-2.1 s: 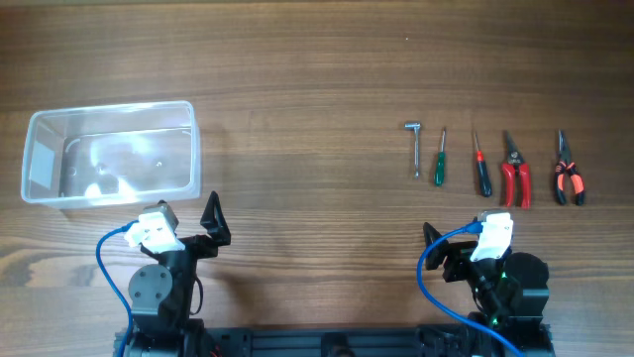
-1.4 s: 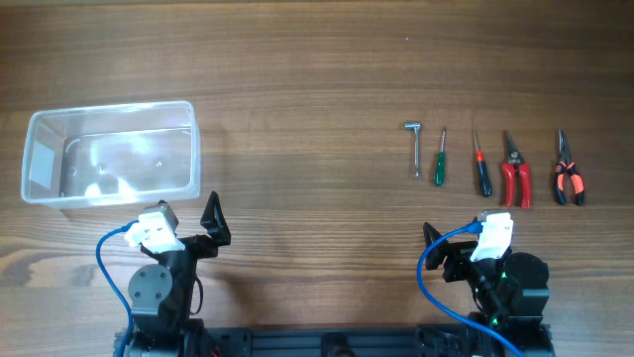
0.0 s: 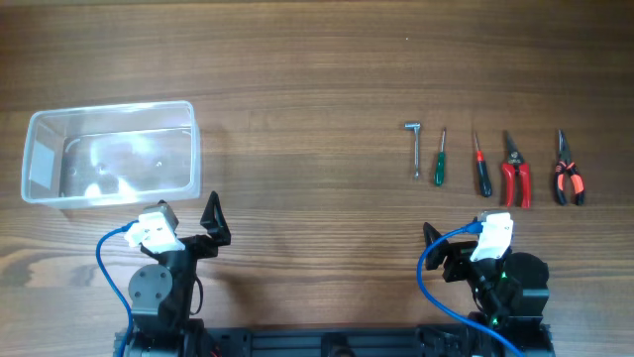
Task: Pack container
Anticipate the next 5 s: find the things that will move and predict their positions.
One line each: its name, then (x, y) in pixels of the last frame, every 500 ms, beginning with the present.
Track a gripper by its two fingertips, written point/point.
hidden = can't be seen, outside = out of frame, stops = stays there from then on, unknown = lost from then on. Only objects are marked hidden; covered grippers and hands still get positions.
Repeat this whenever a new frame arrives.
clear plastic container: (112, 154) (112, 154) (112, 154) (112, 154) (112, 154) (112, 154) (112, 154) (112, 154) (115, 156) (121, 161) (203, 123)
robot's left gripper: (163, 202)/(212, 194) (163, 202)/(212, 194) (163, 202)/(212, 194) (172, 200)/(221, 196) (173, 192)/(221, 188) (149, 120)/(207, 109) (165, 141)/(218, 132) (179, 167)/(222, 165) (197, 162)/(202, 161) (200, 164)/(200, 164) (283, 109)/(283, 109)
robot's right gripper: (427, 226)/(472, 220) (427, 226)/(472, 220) (427, 226)/(472, 220) (433, 210)/(473, 212) (438, 189)/(472, 199) (455, 104)/(502, 120) (496, 110)/(543, 132) (501, 113)/(547, 136) stops

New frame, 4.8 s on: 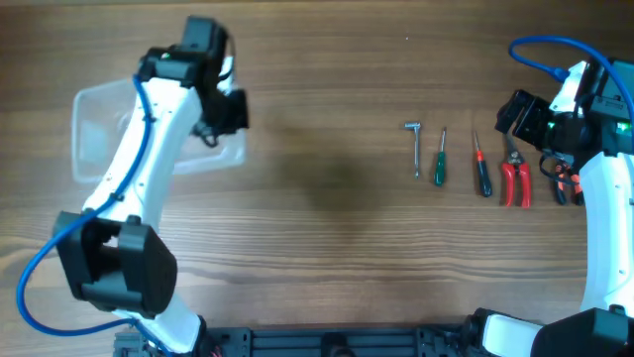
clear plastic container: (160, 127) (267, 116) (279, 140) (284, 138) stops
robot's left gripper: (236, 122)/(236, 122) (349, 127)/(349, 127) (366, 157)/(366, 158) (362, 152)/(377, 153) (363, 126)/(391, 130) (121, 77)/(177, 55) (43, 122)/(94, 80) stops
robot's right gripper: (501, 113)/(547, 135) (501, 113)/(547, 135) (501, 113)/(547, 136) (501, 113)/(547, 136) (502, 112)/(547, 135) (511, 116)/(559, 139) (571, 142)/(621, 168) (573, 172)/(613, 190) (553, 173)/(586, 188) (547, 177)/(572, 189) (557, 184)/(559, 185)

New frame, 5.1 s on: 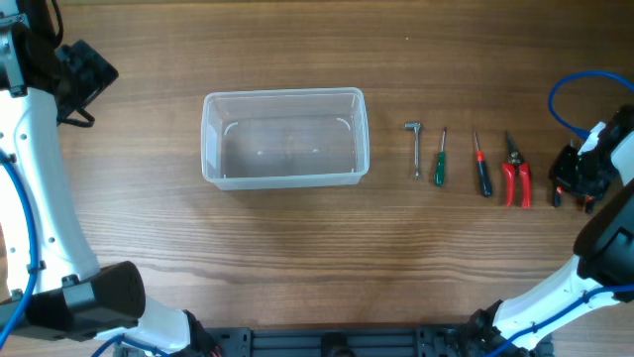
orange and black needle-nose pliers: (573, 178) (579, 171) (485, 36) (373, 79) (299, 110) (280, 127) (271, 128) (266, 127) (269, 129) stops
robot's right gripper: (557, 184)/(559, 185) (564, 166)/(566, 168) (453, 59)/(457, 59) (306, 118)/(310, 118) (298, 129)/(301, 128) (293, 133)/(293, 130) (283, 138)/(283, 135) (278, 134)/(279, 131) (274, 132)/(275, 127) (277, 115)/(293, 83) (463, 72)/(516, 70)

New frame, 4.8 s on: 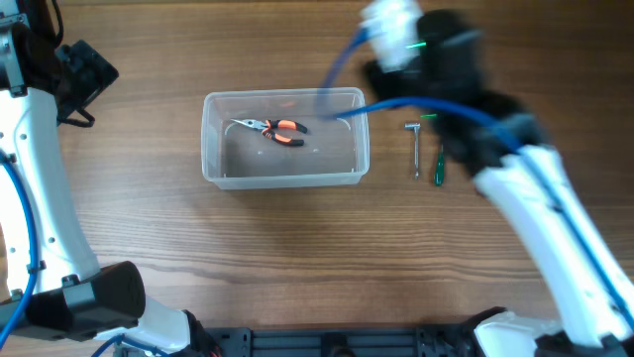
red-handled cutters: hidden (515, 172) (515, 172) (513, 171) (512, 171) (511, 162) (450, 118) (351, 76) (333, 103) (315, 130) (313, 136)
red and black screwdriver: hidden (481, 167) (481, 167) (474, 167) (466, 167) (462, 167) stops
robot's right gripper: (369, 58)/(412, 31) (505, 130)/(538, 140) (500, 161)/(527, 169) (488, 176)/(513, 184) (486, 183)/(509, 190) (499, 185)/(501, 186) (494, 90)/(498, 90) (307, 124)/(308, 120) (326, 141)/(327, 138) (328, 147)/(334, 126) (399, 68)/(429, 54)

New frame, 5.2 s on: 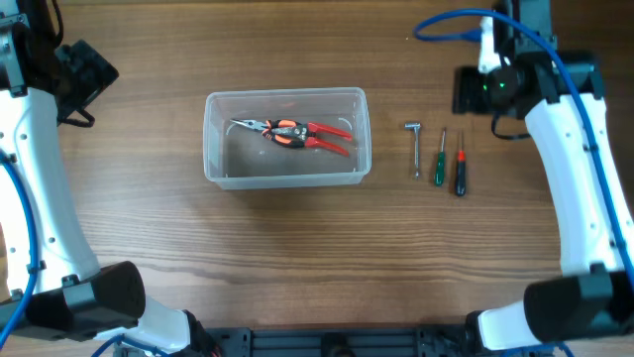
red and black screwdriver: (461, 167) (461, 167) (461, 167) (463, 166) (427, 125) (328, 98) (260, 151) (258, 163) (263, 175) stops
robot's right gripper: (456, 96)/(487, 97) (457, 162)/(479, 168) (452, 174)/(472, 179) (460, 179)/(463, 179) (460, 92)/(464, 93) (283, 129)/(286, 124) (268, 158)/(268, 153) (266, 171)/(266, 148) (335, 91)/(359, 62) (453, 131)/(487, 137) (435, 157)/(456, 164)

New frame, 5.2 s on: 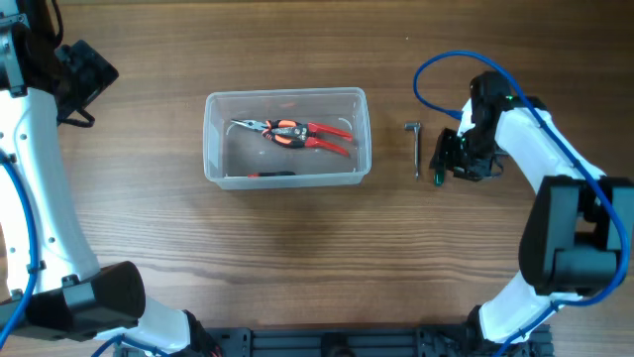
green screwdriver: (441, 160) (441, 160) hidden hidden hidden (287, 160) (295, 161) (298, 157) stops
robot's right gripper: (432, 166)/(453, 173) (437, 175)/(448, 179) (438, 178)/(444, 179) (440, 169)/(447, 170) (331, 112)/(338, 106) (309, 169)/(310, 162) (318, 172)/(320, 156) (324, 104)/(342, 74) (424, 113)/(455, 115) (413, 143)/(434, 146) (411, 149)/(428, 152)

